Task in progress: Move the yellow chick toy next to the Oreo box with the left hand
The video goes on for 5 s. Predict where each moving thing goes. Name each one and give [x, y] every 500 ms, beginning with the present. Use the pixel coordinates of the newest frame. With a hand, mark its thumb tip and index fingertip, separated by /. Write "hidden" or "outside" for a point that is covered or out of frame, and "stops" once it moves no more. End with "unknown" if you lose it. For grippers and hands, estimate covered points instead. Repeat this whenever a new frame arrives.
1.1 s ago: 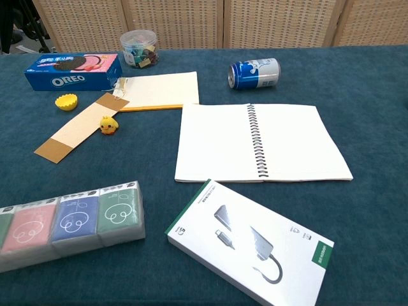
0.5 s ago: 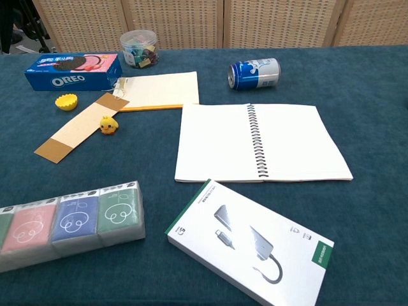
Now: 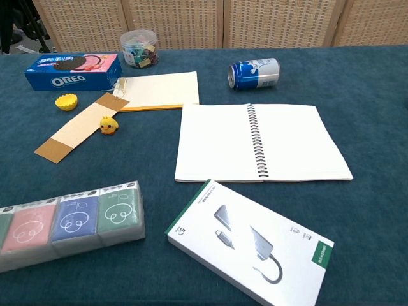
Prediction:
yellow chick toy: [109, 126] [109, 126] [109, 126] [109, 126] [109, 126] [109, 126] [109, 126] [109, 125] [93, 111] [54, 78] [40, 78]
five-fingered robot hand: outside outside [0, 113]/[10, 83] [44, 117]/[54, 87] [85, 124]/[92, 102] [98, 124]/[104, 104] [103, 128]/[109, 110] [105, 131]/[111, 115] [90, 117]/[95, 101] [52, 85]/[55, 69] [38, 85]/[41, 69]

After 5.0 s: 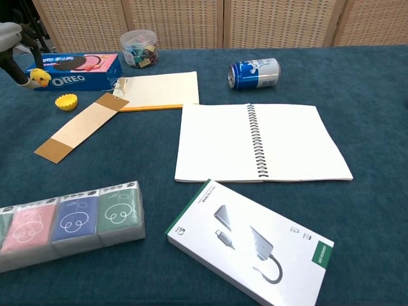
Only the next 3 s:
yellow chick toy: [40, 78] [49, 90] [58, 91] [63, 94] [66, 100] stops
five-fingered robot hand: [38, 85]/[41, 69] [47, 96]/[50, 81] [56, 97]/[58, 82] [62, 100]/[63, 83] [62, 103]/[63, 76] [58, 92]/[61, 46] outside

